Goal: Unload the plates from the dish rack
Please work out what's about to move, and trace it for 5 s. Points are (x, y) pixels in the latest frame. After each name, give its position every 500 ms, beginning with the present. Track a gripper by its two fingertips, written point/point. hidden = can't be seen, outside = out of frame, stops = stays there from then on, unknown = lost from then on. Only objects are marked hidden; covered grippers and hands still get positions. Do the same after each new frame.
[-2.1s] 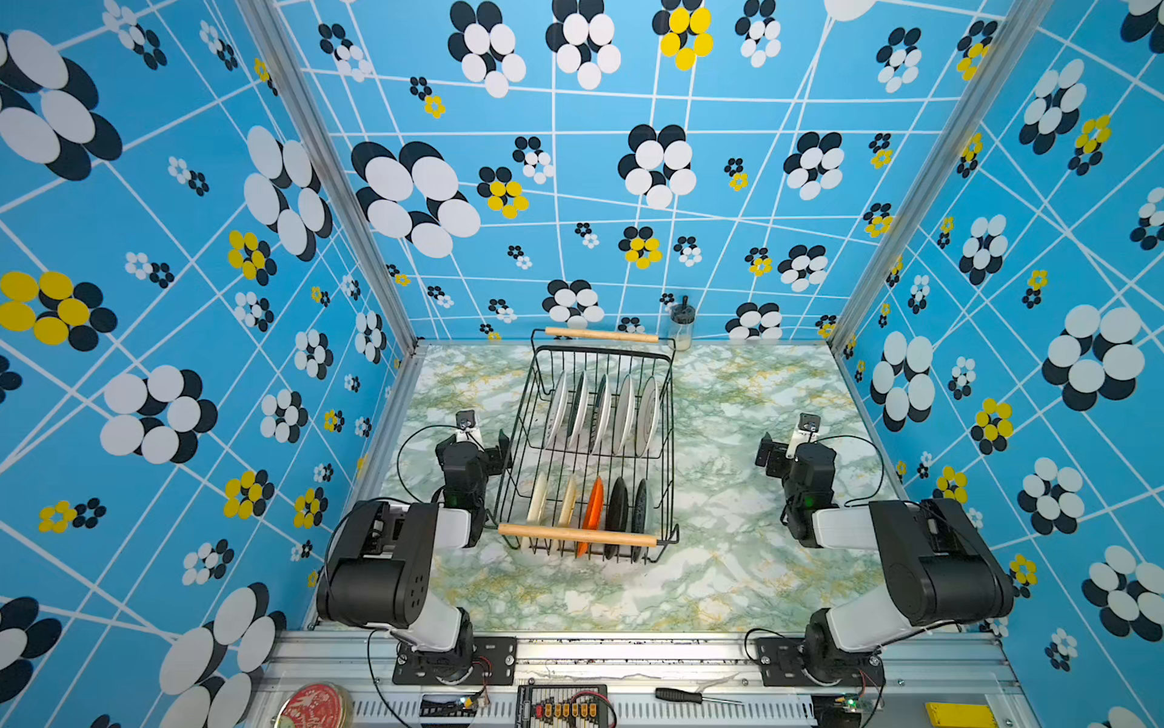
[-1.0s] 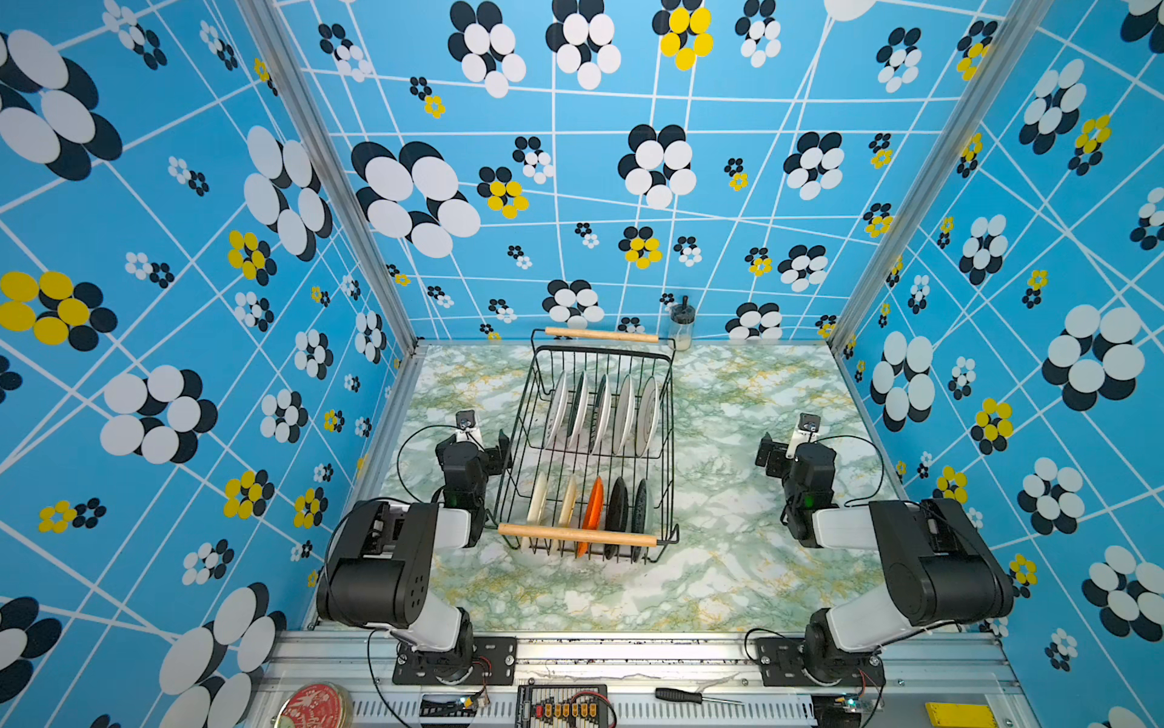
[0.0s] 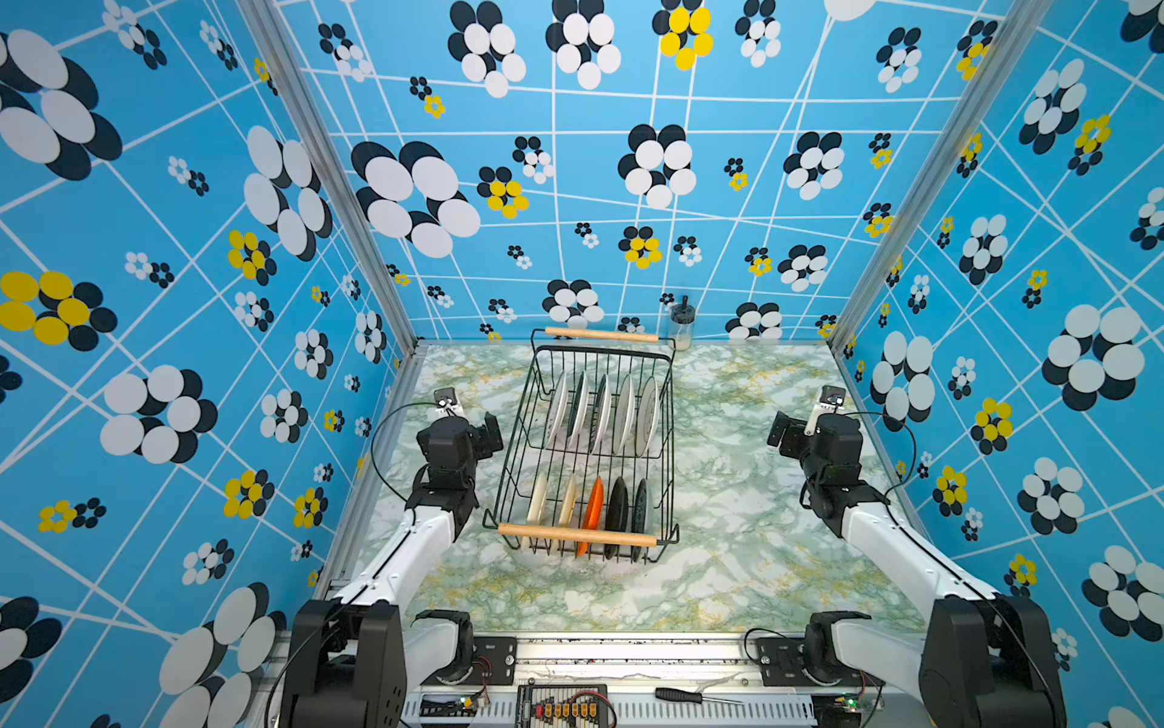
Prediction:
black wire dish rack with wooden handles: (589, 448) (589, 448) (589, 448) (588, 448) (586, 448) (578, 444) (566, 439) (556, 431) stops
cream plate with black patch: (538, 504) (538, 504) (538, 504) (537, 504) (534, 503) (523, 494) (506, 480) (491, 463) stops
cream plate with small motifs: (566, 508) (566, 508) (566, 508) (564, 508) (561, 508) (549, 501) (531, 490) (514, 474) stops
robot's left gripper: (437, 422)/(485, 413) (447, 441)/(493, 422) (463, 495)/(508, 467) (473, 509)/(516, 484) (469, 508)/(508, 484) (465, 498)/(502, 478) (450, 473)/(488, 455) (442, 447)/(480, 429) (440, 418)/(479, 400) (427, 417)/(469, 396) (426, 469)/(469, 443)
robot's right gripper: (779, 414)/(827, 425) (767, 414)/(811, 433) (735, 439)/(780, 452) (723, 446)/(769, 455) (721, 443)/(767, 450) (716, 434)/(761, 439) (690, 417)/(733, 413) (673, 371)/(713, 362) (654, 346)/(690, 337) (645, 339)/(674, 331) (643, 343)/(667, 336)

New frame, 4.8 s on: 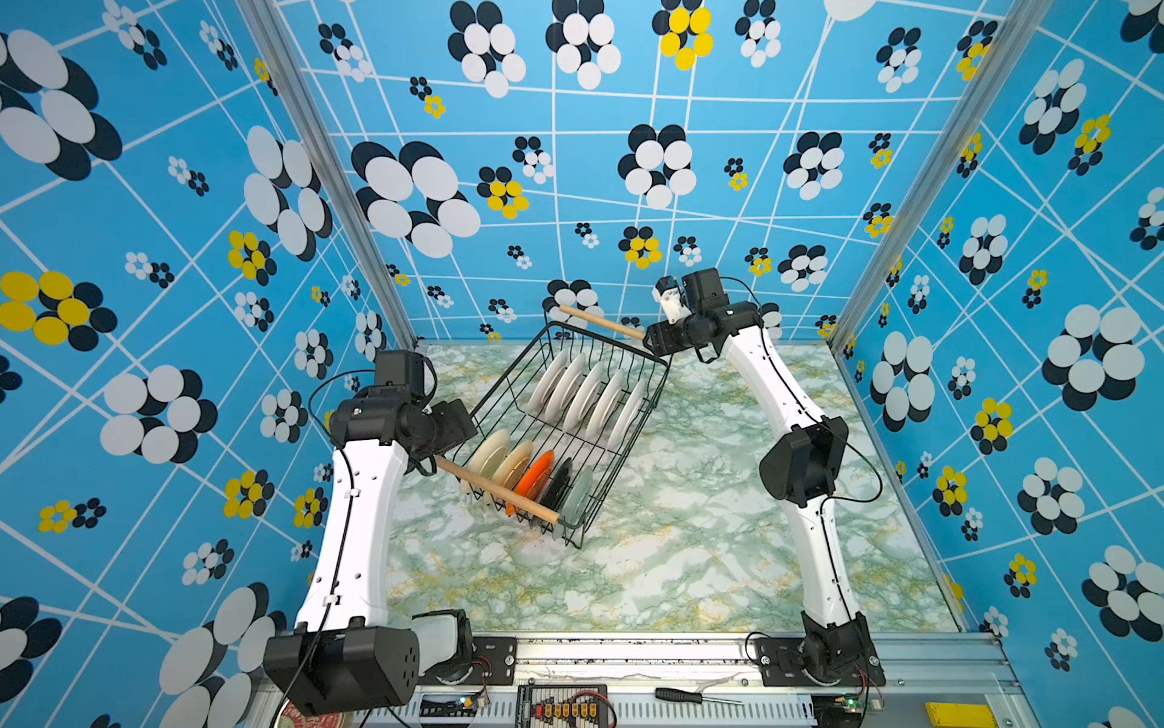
black wire dish rack with wooden handles: (553, 430) (553, 430) (553, 430) (553, 430) (554, 430) (562, 429) (590, 425) (613, 422) (614, 422) (614, 422) (624, 421)
cream plate with black patch: (487, 459) (487, 459) (487, 459) (487, 459) (488, 459) (494, 456) (518, 445) (538, 435) (539, 435) (540, 435) (550, 437)
cream plate with small motifs: (509, 470) (509, 470) (509, 470) (509, 470) (510, 470) (515, 468) (536, 458) (557, 450) (558, 450) (559, 450) (572, 451)
robot's left gripper: (423, 450)/(467, 425) (426, 474)/(470, 448) (428, 480)/(471, 454) (434, 476)/(475, 451) (438, 471)/(478, 448) (456, 471)/(495, 451) (500, 474)/(539, 459) (482, 466)/(526, 450) (443, 413)/(480, 395) (483, 401)/(517, 389) (510, 414)/(544, 407)
robot's right gripper: (645, 343)/(670, 335) (638, 346)/(661, 338) (640, 346)/(662, 339) (646, 354)/(665, 348) (651, 359)/(668, 354) (662, 368)/(675, 364) (688, 373)/(702, 369) (720, 371)/(744, 367) (710, 363)/(746, 360) (715, 349)/(755, 347) (733, 354)/(775, 362)

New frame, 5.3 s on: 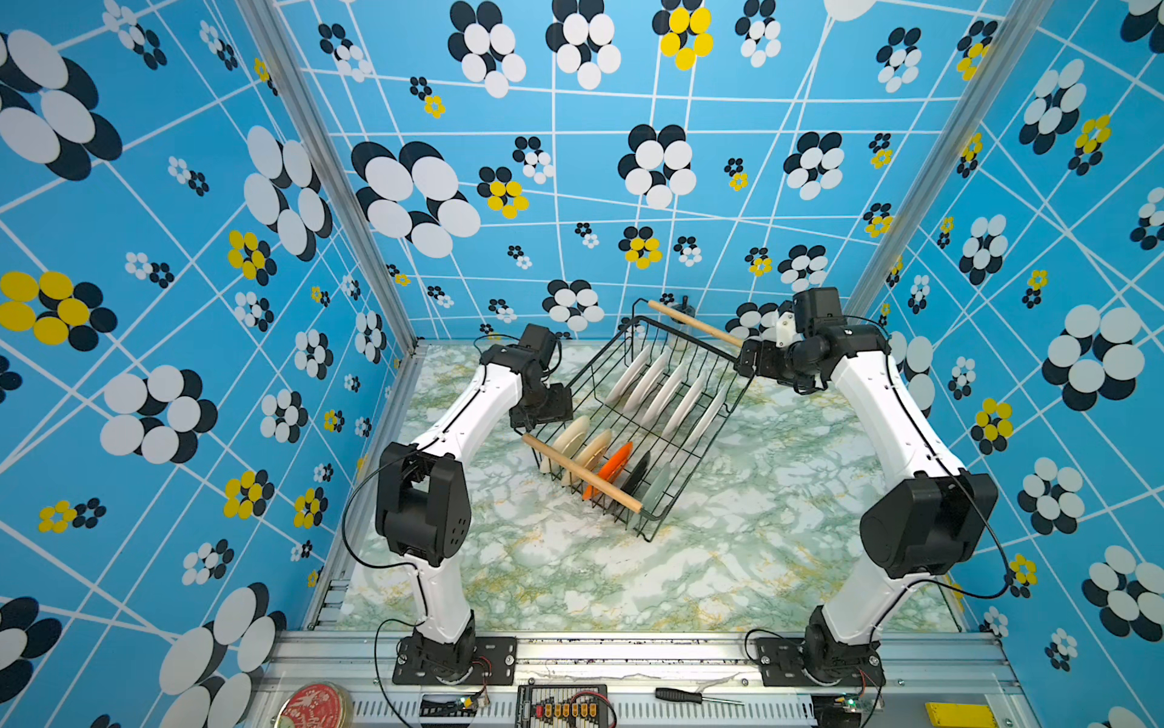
black wire dish rack with wooden handles: (637, 420) (672, 422) (703, 424) (731, 424) (757, 425) (777, 426) (788, 428) (786, 428) (781, 428) stops
cream plate with black patch: (564, 440) (607, 451) (641, 466) (672, 475) (701, 480) (726, 484) (742, 486) stops
cream plate with small motifs: (587, 453) (630, 463) (666, 474) (700, 480) (731, 483) (755, 485) stops
robot's left gripper: (532, 419)/(566, 413) (581, 422)/(615, 418) (614, 430)/(648, 427) (657, 429)/(690, 427) (679, 436)/(713, 434) (702, 444)/(737, 442) (722, 450)/(757, 447) (710, 446)/(749, 447) (679, 442)/(720, 446) (582, 441)/(626, 437) (524, 466)/(568, 455)
robot's right gripper: (736, 365)/(779, 374) (753, 395)/(794, 408) (777, 393)/(820, 411) (794, 391)/(837, 413) (798, 390)/(841, 412) (800, 381)/(842, 404) (802, 382)/(845, 405) (792, 399)/(834, 421) (768, 411)/(811, 428) (740, 445)/(781, 454) (732, 463)/(767, 470)

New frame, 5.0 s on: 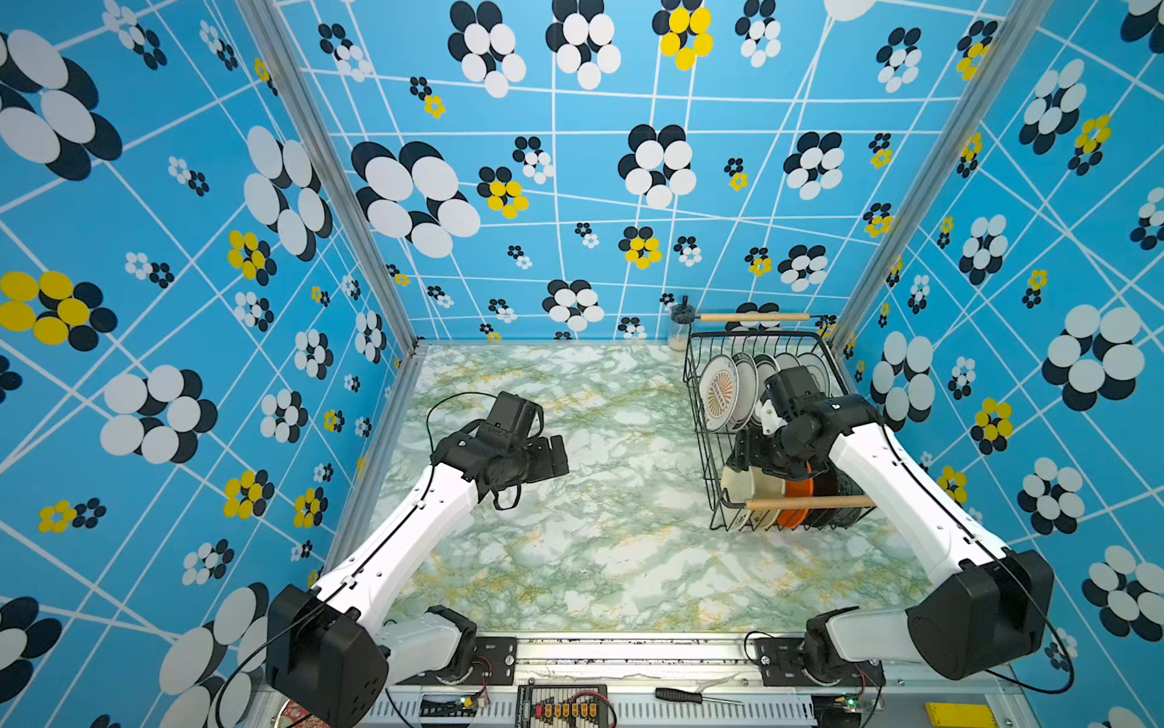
cream plate with black patch: (737, 484) (737, 484) (737, 484) (737, 484) (735, 481) (742, 467) (750, 432) (710, 401) (666, 400) (646, 406) (632, 409)
robot's left gripper: (522, 467)/(566, 456) (512, 475)/(556, 461) (523, 477)/(567, 465) (541, 480)/(586, 474) (544, 473)/(592, 474) (548, 464)/(595, 465) (557, 461)/(603, 462) (587, 443)/(631, 440) (598, 446)/(639, 441) (593, 433)/(626, 425) (598, 428)/(612, 423)
robot's right gripper: (732, 463)/(766, 470) (732, 474)/(759, 480) (730, 479)/(748, 483) (734, 482)/(744, 484) (741, 482)/(746, 482) (747, 465)/(752, 466) (772, 426)/(777, 427) (719, 394)/(724, 395) (671, 404)/(673, 406) (652, 406)/(654, 408) (633, 411)/(636, 414)

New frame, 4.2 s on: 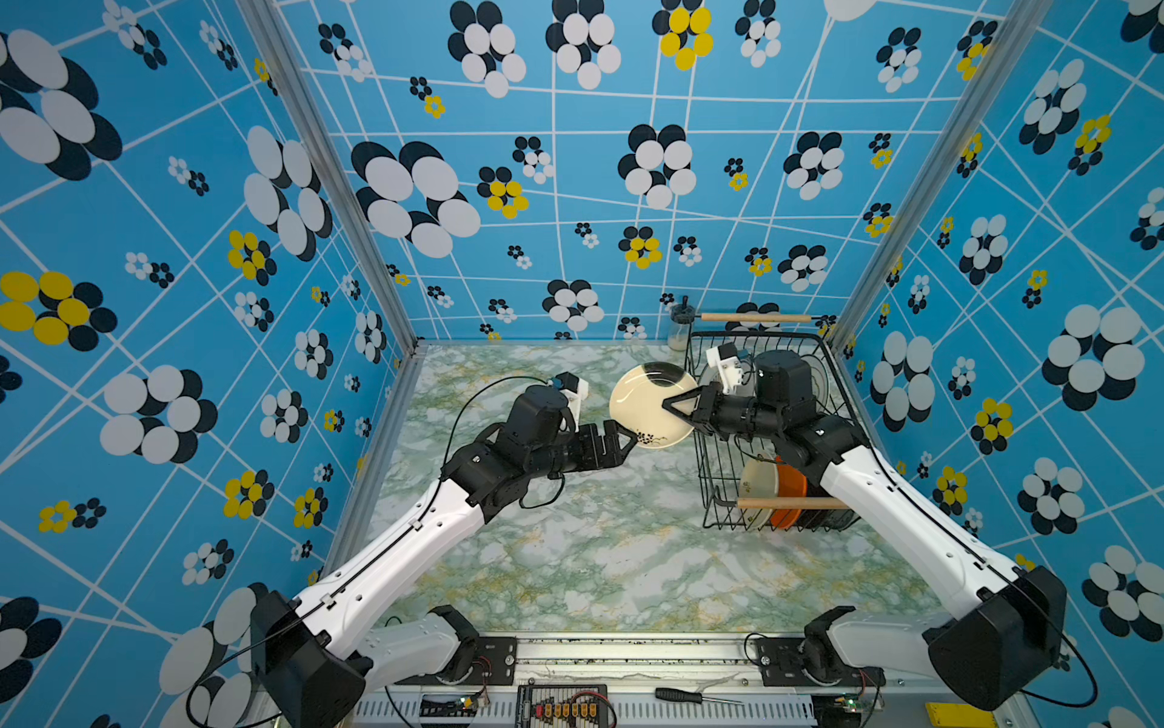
cream plate with black patch: (655, 404) (640, 407) (626, 411) (608, 414) (572, 421) (536, 427) (513, 433) (515, 439) (518, 442) stops
robot's left gripper: (597, 442)/(636, 436) (599, 430)/(623, 424) (595, 430)/(606, 426) (590, 424)/(594, 422) (567, 429)/(569, 428) (511, 436)/(512, 434) (491, 445)/(493, 443) (490, 448)/(492, 447) (501, 447)/(505, 444) (501, 455)/(511, 445) (485, 459)/(516, 434)
robot's right gripper: (664, 404)/(666, 406) (643, 410)/(645, 412) (627, 412)/(629, 415) (613, 414)/(621, 424) (609, 412)/(625, 428) (637, 412)/(673, 422) (686, 427)/(735, 427) (698, 420)/(748, 418) (723, 424)/(774, 426) (732, 428)/(785, 432) (736, 439)/(788, 441)

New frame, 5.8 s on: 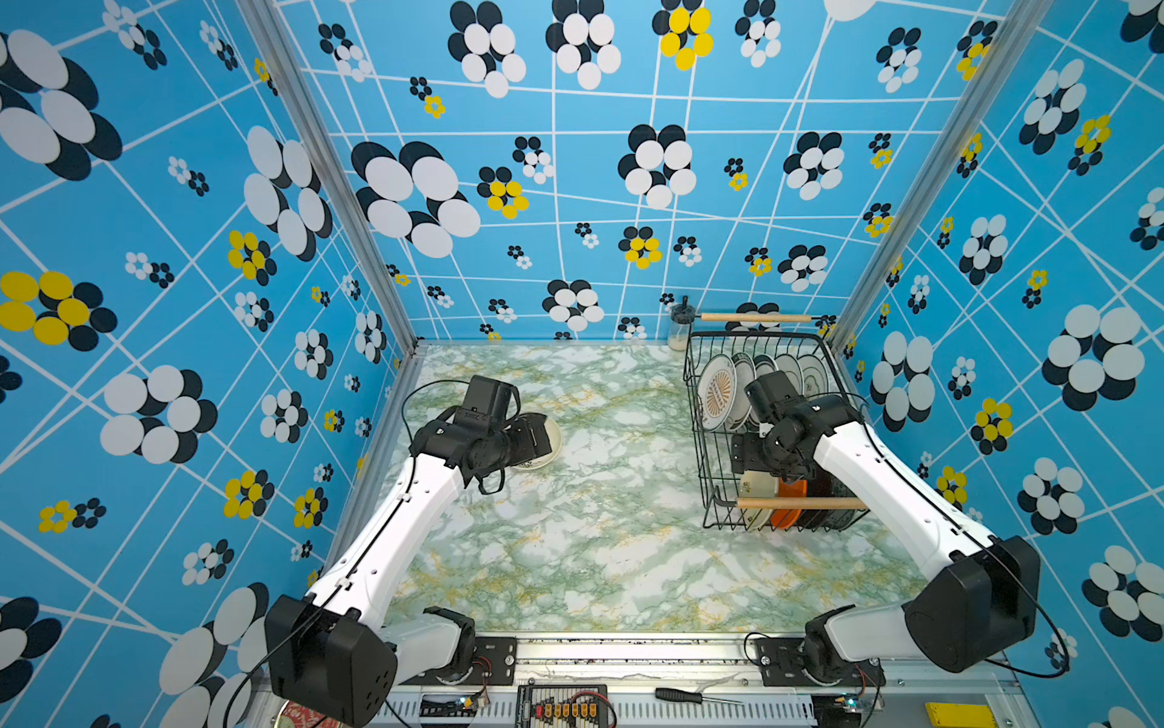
cream plate with small motifs: (758, 488) (753, 488) (748, 488) (745, 468) (743, 436) (742, 404) (707, 400) (679, 398) (673, 391) (663, 386) (657, 386)
robot's left gripper: (503, 452)/(546, 436) (496, 492)/(544, 479) (497, 505)/(546, 493) (498, 507)/(547, 495) (501, 498)/(550, 485) (531, 465)/(576, 453) (576, 434)/(617, 423) (602, 426)/(639, 415) (601, 424)/(636, 414) (607, 421)/(640, 411) (629, 407)/(645, 401)
robot's right gripper: (738, 464)/(786, 468) (740, 476)/(772, 479) (748, 481)/(758, 482) (752, 474)/(758, 475) (774, 434)/(780, 434) (752, 402)/(757, 403) (709, 395)/(712, 396) (685, 397)/(686, 399) (680, 384)/(682, 387) (666, 384)/(667, 387) (659, 389)/(661, 392)

